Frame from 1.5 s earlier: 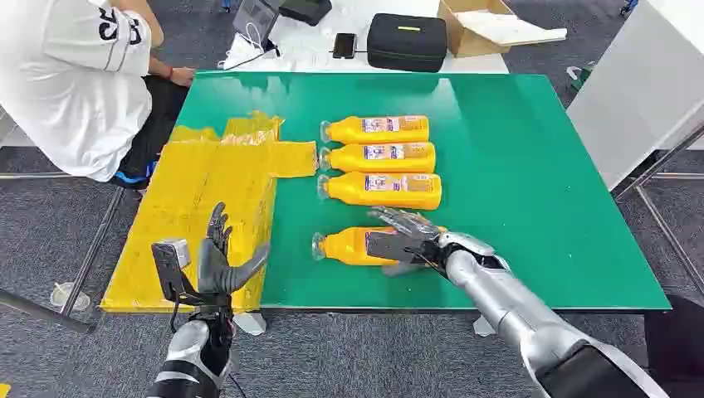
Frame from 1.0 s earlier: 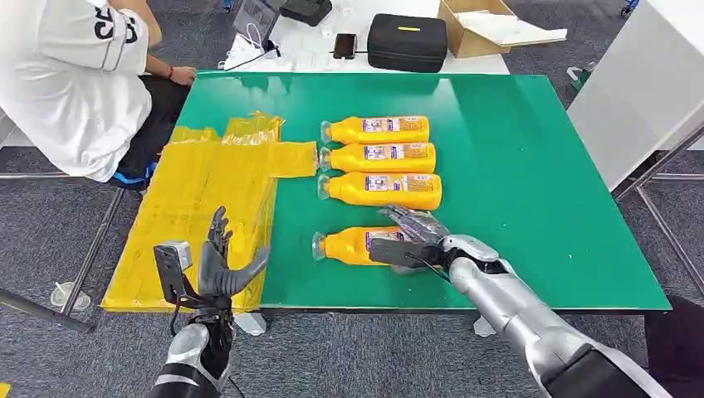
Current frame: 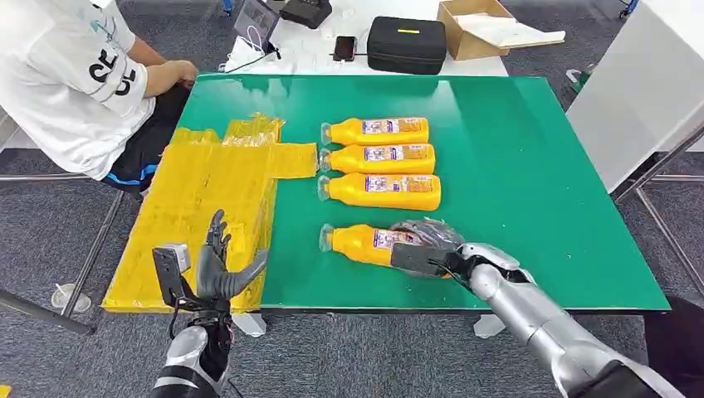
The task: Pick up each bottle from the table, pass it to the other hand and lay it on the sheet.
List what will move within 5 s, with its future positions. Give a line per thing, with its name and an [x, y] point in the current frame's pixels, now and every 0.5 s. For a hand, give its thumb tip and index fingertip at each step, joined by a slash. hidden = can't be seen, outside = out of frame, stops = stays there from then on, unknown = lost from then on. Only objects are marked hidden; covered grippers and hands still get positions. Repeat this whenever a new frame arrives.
orange detergent bottle: [389, 247] [365, 235] [340, 222] [295, 238] [266, 250] [262, 254] [264, 254] [261, 252] [248, 232] [198, 204] [186, 200]
left robot hand: [264, 252]/[220, 211] [278, 252]/[241, 202] [293, 253]/[262, 193] [301, 257]/[270, 203] [298, 264]/[283, 208] [286, 260]/[271, 209] [281, 252]/[270, 214] [278, 246]/[266, 216] [265, 224]/[247, 197] [225, 198]/[204, 181] [212, 207]/[212, 180]
right robot hand: [408, 273]/[392, 227] [380, 268]/[381, 222] [352, 263]/[371, 217] [314, 279]/[328, 227] [289, 291]/[298, 235] [283, 293]/[292, 242] [281, 292]/[291, 242] [280, 293]/[293, 237] [289, 288]/[313, 215] [338, 263]/[342, 192] [345, 257]/[339, 182]
human hand (person's right) on the left: [189, 65]/[197, 75] [183, 50]/[191, 60] [177, 36]/[185, 45] [191, 11]/[201, 18] outside outside [117, 2]/[131, 4] stops
second person's hand: outside outside outside outside outside outside outside outside outside [697, 346]/[688, 355] [680, 340]/[662, 343]

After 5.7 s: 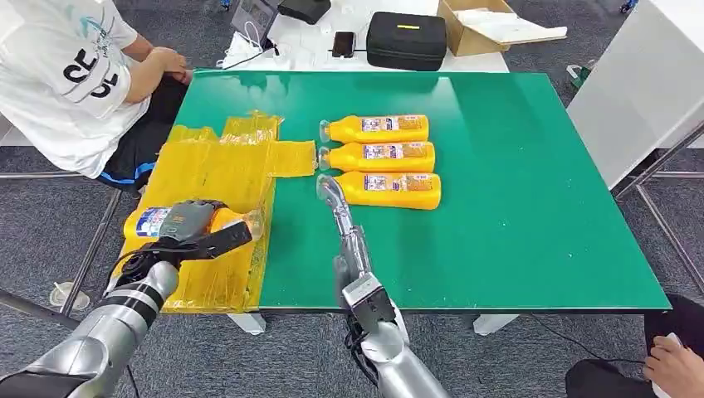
orange detergent bottle: [192, 228] [195, 230] [197, 233] [199, 236] [202, 203] [212, 149] [221, 137] [221, 121] [219, 111] [222, 111] [224, 118]
orange detergent bottle: [382, 190] [382, 190] [382, 190] [382, 190] [382, 190] [382, 190] [385, 210] [391, 245] [391, 250] [391, 247] [391, 244]
left robot hand: [212, 239]/[220, 206] [224, 242]/[228, 204] [237, 246]/[236, 202] [233, 232]/[222, 189] [176, 175]/[131, 148] [159, 185]/[88, 158] [175, 218]/[106, 191] [189, 225]/[125, 193] [197, 226]/[134, 193] [204, 227]/[141, 197] [209, 231]/[150, 200]
right robot hand: [339, 258]/[321, 181] [332, 260]/[315, 188] [325, 261]/[309, 196] [319, 261]/[306, 202] [317, 262]/[312, 205] [354, 253]/[377, 202] [414, 235]/[477, 195] [414, 237]/[481, 198] [387, 248]/[433, 199] [358, 259]/[374, 198] [363, 262]/[366, 201]
human hand (person's right) on the left: [176, 54]/[187, 64] [166, 46]/[177, 54] [156, 37]/[167, 44] [150, 61]/[159, 68] [160, 148]/[165, 161] [211, 139]/[219, 150] [301, 170]/[312, 184] [297, 174]/[304, 190] [225, 93]/[238, 110] [211, 96]/[233, 110] [208, 109]/[228, 123]
second person's hand: [675, 341]/[655, 340] [682, 332]/[665, 334] [688, 323]/[675, 328] [693, 316]/[683, 323] outside outside outside outside outside outside outside

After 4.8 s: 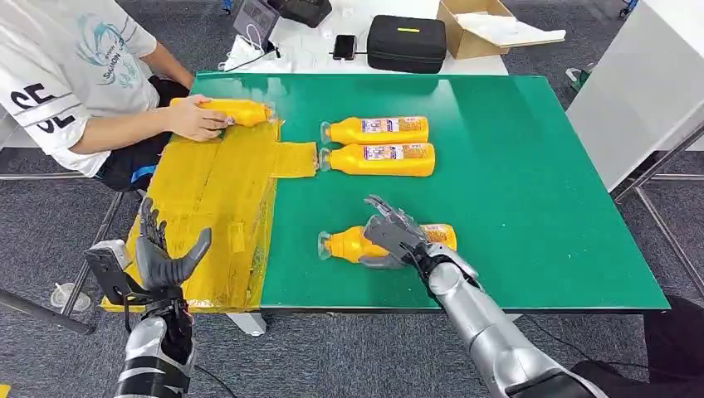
orange detergent bottle: [391, 243] [391, 246] [391, 247] [392, 248] [396, 248] [400, 248] [382, 174] [418, 174] [324, 220] [278, 242] [272, 250]
left robot hand: [208, 230]/[147, 199] [211, 232]/[154, 201] [213, 234]/[158, 201] [215, 234]/[161, 202] [219, 234]/[167, 202] [223, 234]/[173, 203] [231, 242]/[184, 207] [265, 245]/[240, 190] [292, 260]/[263, 203] [295, 263]/[282, 201] [286, 262]/[275, 206]
right robot hand: [360, 261]/[366, 199] [372, 264]/[370, 204] [385, 267]/[379, 207] [394, 268]/[386, 211] [407, 268]/[395, 219] [419, 267]/[404, 227] [389, 219]/[418, 170] [410, 220]/[450, 179] [333, 267]/[356, 219] [297, 287]/[311, 235] [290, 292]/[301, 241]
human hand (person's right) on the left: [209, 99]/[232, 119] [201, 97]/[217, 108] [192, 70]/[204, 82] outside outside outside outside outside outside outside [155, 60]/[167, 69]

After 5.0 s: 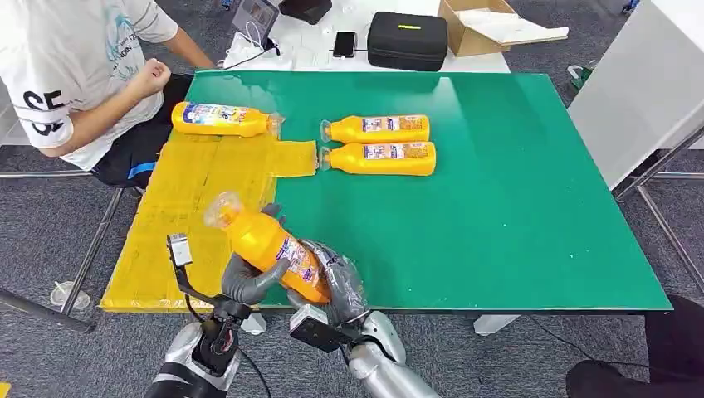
orange detergent bottle: [272, 250] [269, 251] [251, 237] [226, 221] [179, 193] [186, 205] [197, 234] [200, 237] stops
orange detergent bottle: [380, 158] [380, 158] [380, 158] [380, 158] [380, 158] [391, 185] [403, 231] [394, 247] [391, 254] stops
left robot hand: [286, 262]/[275, 206] [284, 255]/[273, 215] [267, 235]/[250, 198] [245, 217]/[224, 179] [197, 208]/[184, 153] [203, 221]/[213, 175] [221, 249]/[229, 209] [229, 260]/[227, 203] [238, 256]/[236, 205] [213, 230]/[210, 193] [199, 229]/[158, 192]
right robot hand: [290, 292]/[301, 241] [288, 294]/[299, 242] [296, 285]/[315, 224] [312, 275]/[335, 205] [363, 259]/[371, 178] [380, 249]/[378, 167] [371, 252]/[366, 170] [359, 263]/[351, 177] [353, 261]/[341, 179] [325, 246]/[335, 187] [360, 265]/[372, 207]
human hand (person's right) on the left: [155, 60]/[167, 69] [167, 120]/[171, 129] [168, 119]/[171, 127] [187, 114]/[191, 124] [280, 99]/[289, 114] [355, 160]/[359, 180] [346, 175]/[349, 195] [283, 100]/[291, 115] [180, 80]/[190, 91] [136, 138]/[144, 151] [158, 197]/[151, 211]
second person's hand: outside outside outside outside [700, 345]/[685, 350] [691, 350]/[672, 352] [684, 353]/[664, 355] outside outside outside outside

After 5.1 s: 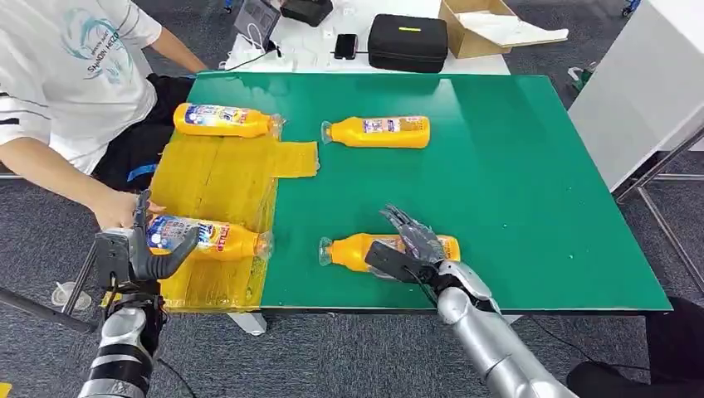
orange detergent bottle: [201, 239] [209, 178] [216, 141] stops
orange detergent bottle: [392, 254] [396, 253] [404, 253] [417, 254] [420, 255] [415, 241] [412, 211] [373, 208] [296, 237] [281, 239] [276, 243]
orange detergent bottle: [377, 131] [377, 131] [377, 131] [377, 131] [377, 131] [377, 131] [377, 131] [378, 132] [381, 133] [383, 134] [392, 150]
left robot hand: [197, 230]/[146, 192] [198, 234]/[144, 194] [202, 235]/[147, 193] [209, 232]/[157, 192] [212, 232]/[161, 192] [222, 232]/[179, 190] [245, 236]/[220, 185] [274, 247]/[264, 186] [304, 263]/[300, 193] [297, 257]/[291, 192] [299, 254]/[292, 200]
right robot hand: [371, 270]/[382, 211] [379, 272]/[385, 211] [394, 272]/[393, 219] [414, 272]/[404, 230] [417, 273]/[408, 230] [411, 264]/[414, 221] [406, 241]/[429, 201] [371, 243]/[401, 202] [303, 275]/[323, 229] [289, 277]/[306, 231] [281, 283]/[301, 237]
human hand (person's right) on the left: [164, 208]/[154, 222] [169, 155]/[166, 167] [173, 123]/[177, 135] [165, 116]/[172, 126] [157, 114]/[161, 124] [201, 118]/[200, 132] [281, 94]/[285, 110] [343, 94]/[347, 112] [372, 123]/[371, 142] [374, 123]/[371, 143] [382, 142]/[378, 162]

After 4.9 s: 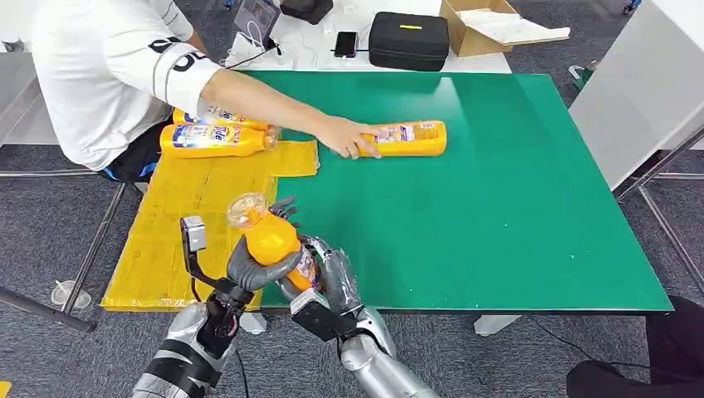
orange detergent bottle: [276, 243] [277, 245] [278, 246] [223, 218] [168, 189] [169, 202] [184, 226] [193, 237] [197, 238] stops
orange detergent bottle: [393, 140] [392, 193] [391, 246] stops
left robot hand: [299, 254]/[293, 199] [299, 252]/[288, 204] [298, 251]/[283, 209] [249, 214]/[223, 186] [199, 178]/[163, 164] [199, 198]/[178, 179] [212, 232]/[213, 204] [219, 250]/[230, 217] [233, 254]/[237, 211] [251, 257]/[244, 202] [223, 215]/[200, 176]
right robot hand: [282, 281]/[301, 237] [278, 289]/[301, 235] [275, 296]/[301, 232] [303, 280]/[320, 210] [330, 265]/[338, 187] [337, 262]/[339, 183] [339, 263]/[336, 183] [330, 267]/[323, 190] [323, 267]/[315, 195] [319, 266]/[309, 198] [303, 259]/[323, 197]
human hand (person's right) on the left: [382, 133]/[378, 154] [381, 178]/[375, 197] [381, 222]/[372, 240] [281, 157]/[279, 173] [182, 92]/[187, 106] [164, 95]/[168, 108] [168, 114]/[167, 127] [169, 124]/[166, 137] stops
second person's hand: outside outside outside outside [702, 374]/[696, 383] [697, 365]/[685, 371] [689, 355]/[672, 356] [690, 350]/[671, 351] [696, 341]/[682, 351] [702, 329]/[694, 350] outside

